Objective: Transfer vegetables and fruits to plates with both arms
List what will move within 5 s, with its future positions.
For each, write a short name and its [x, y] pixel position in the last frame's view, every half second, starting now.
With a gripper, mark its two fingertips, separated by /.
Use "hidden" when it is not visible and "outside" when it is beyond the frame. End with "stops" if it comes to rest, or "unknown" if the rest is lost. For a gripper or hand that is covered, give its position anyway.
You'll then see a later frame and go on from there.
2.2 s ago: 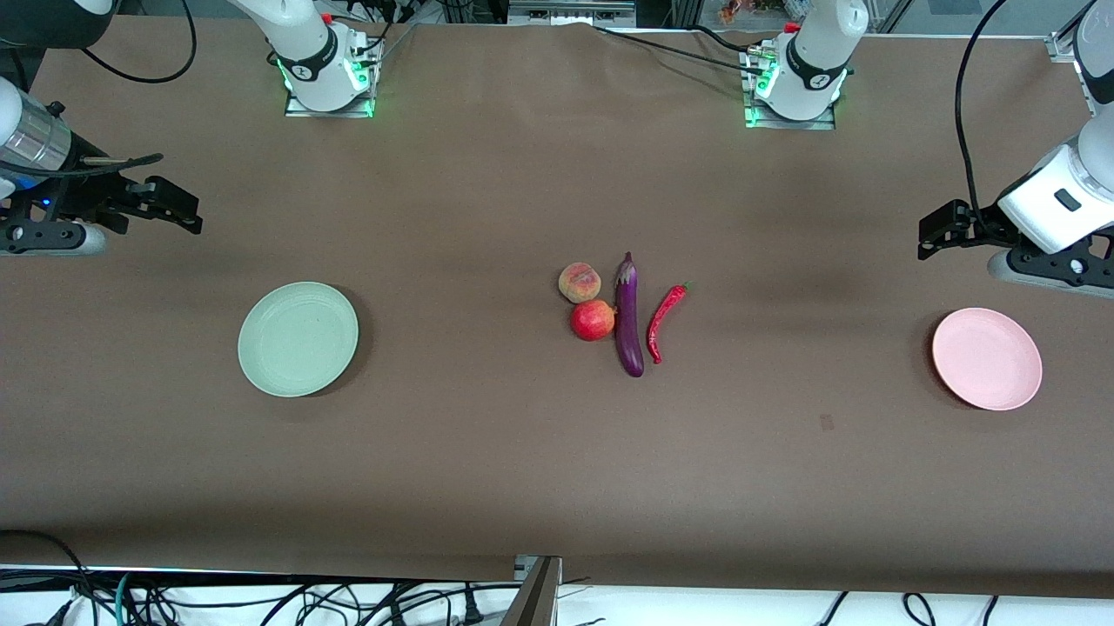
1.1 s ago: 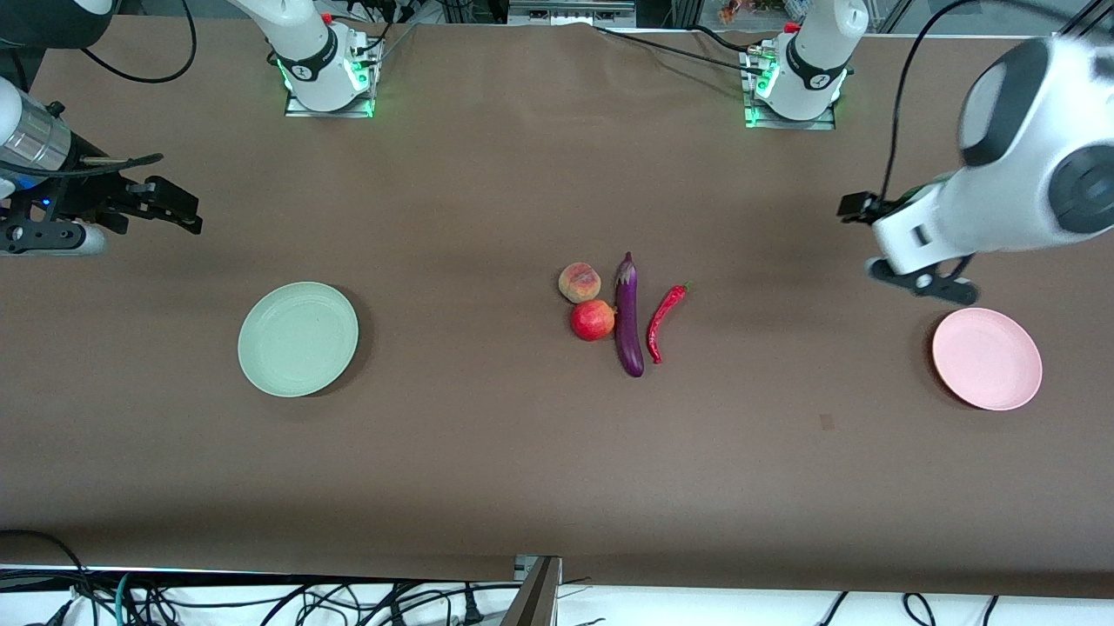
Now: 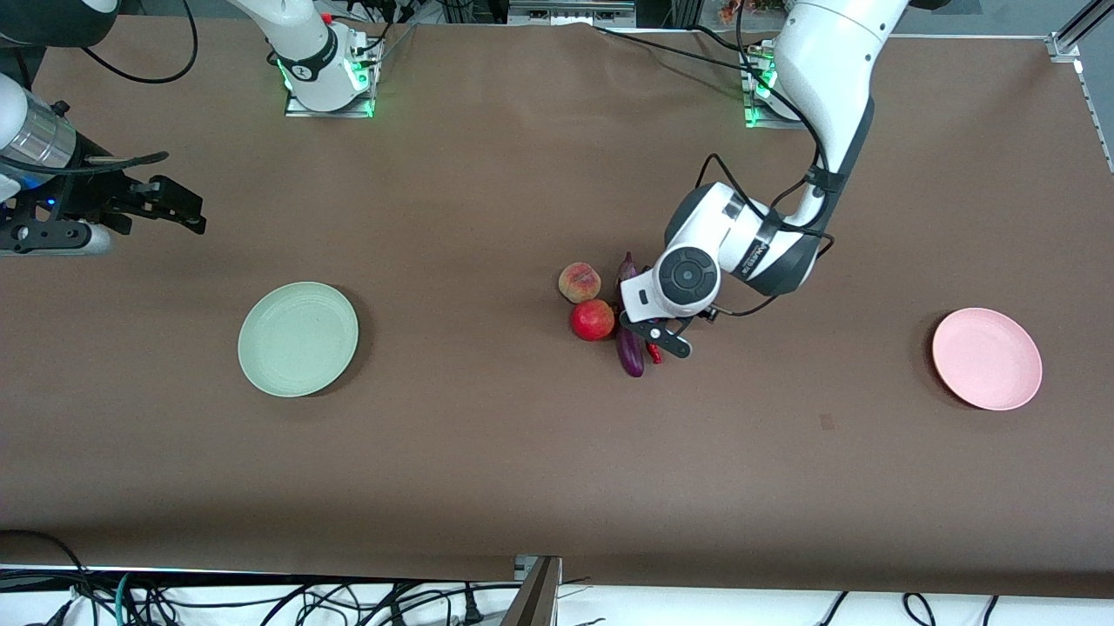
red chili pepper: [663, 323] [663, 323] [667, 324] [696, 333] hidden hidden [987, 369] stops
robot's left gripper: [656, 286]/[697, 309] [655, 291]/[693, 315] [666, 300]/[678, 308] [679, 305]/[688, 310] [762, 324]/[773, 328] [894, 330]/[905, 336] [995, 335]/[1006, 341] [987, 344]/[1004, 356] [979, 338]/[1024, 369] [951, 323]/[997, 354] [885, 314]/[922, 340]
robot's right gripper: [132, 229]/[200, 228] [132, 230]/[200, 229] [130, 231]/[198, 231] [144, 241]/[210, 240] [182, 262]/[243, 261] [313, 268]/[369, 269] [490, 255]/[538, 269] [540, 254]/[588, 262] [547, 265]/[593, 266] [555, 268]/[600, 267] [553, 274]/[593, 274]

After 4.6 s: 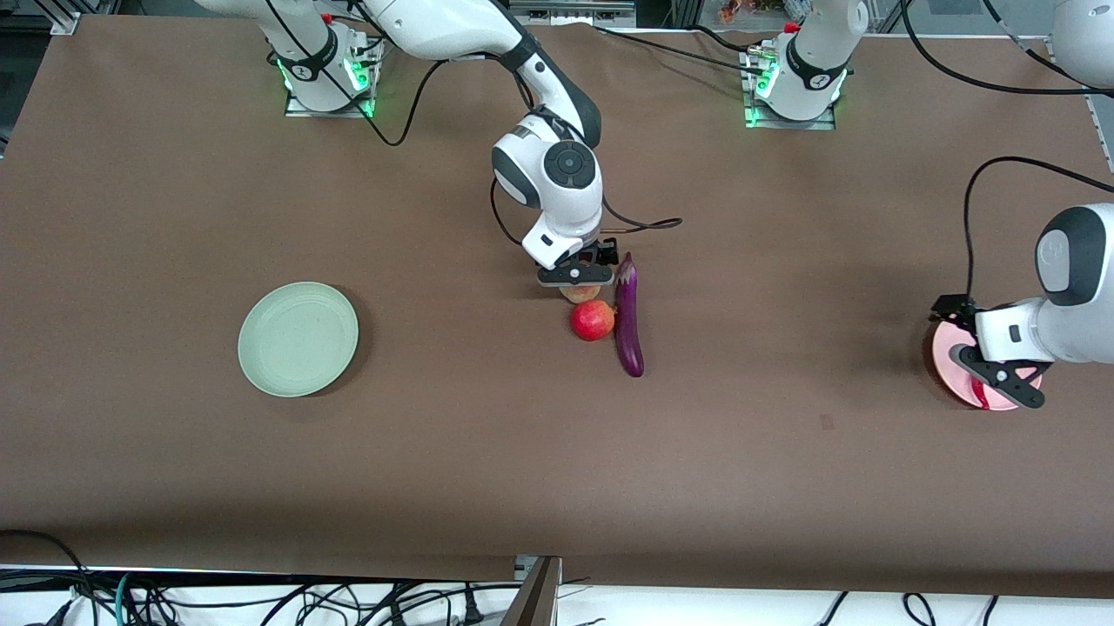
purple eggplant: [628, 318] [628, 318] [628, 318] [628, 318] [628, 318] [627, 320] [643, 328] [728, 345] [846, 347] [958, 349] [982, 337]
yellow-pink peach: [580, 282] [575, 284] [546, 288] [459, 311] [336, 316] [264, 306] [279, 319] [289, 336] [281, 344] [273, 351] [273, 351]
robot's left gripper: [935, 316]/[981, 347] [875, 316]/[911, 341] [782, 315]/[821, 337] [665, 299]/[707, 316] [609, 271]/[649, 286] [609, 276]/[638, 286] [625, 287]/[642, 293] [720, 296]/[738, 301] [871, 301]/[890, 310] [973, 297]/[991, 308] [1004, 291]/[1019, 303]
robot's right gripper: [554, 270]/[599, 269] [558, 275]/[589, 275] [530, 270]/[562, 271] [441, 302]/[476, 301] [306, 304]/[341, 302] [242, 287]/[274, 285] [264, 308]/[294, 306] [263, 316]/[305, 312] [293, 319]/[338, 321] [439, 303]/[482, 323] [549, 301]/[576, 336]

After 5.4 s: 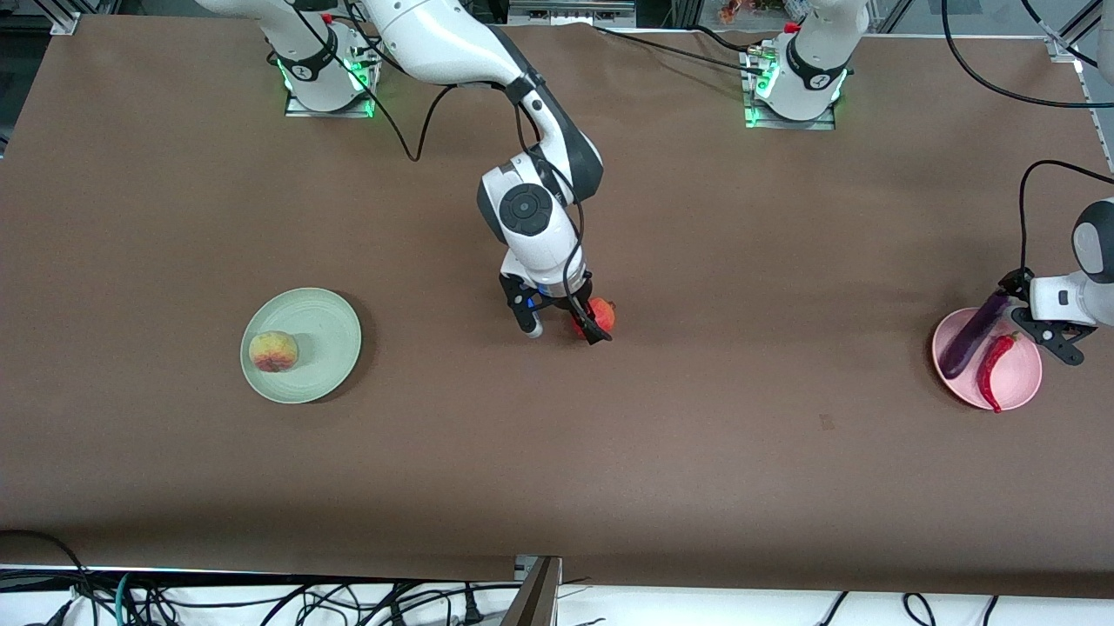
red pomegranate: [592, 320] [592, 320] [587, 318] [468, 323] [347, 323] [331, 323] stops
robot's left gripper: [1004, 291]/[1031, 313] [1013, 325]/[1060, 364] [946, 325]/[1000, 366] [852, 281]/[913, 311] [892, 273]/[964, 280] [902, 244]/[967, 246] [889, 241]/[954, 244] [890, 234]/[956, 237] [891, 234]/[957, 238] [879, 228]/[947, 233] [881, 224]/[950, 230]
robot's right gripper: [574, 299]/[594, 337] [580, 302]/[599, 338] [579, 307]/[600, 334] [455, 311]/[490, 333] [325, 321]/[365, 327] [294, 320]/[340, 323] [288, 333]/[338, 333] [272, 287]/[330, 290] [220, 234]/[284, 235] [147, 194]/[211, 193] [143, 198]/[210, 197]

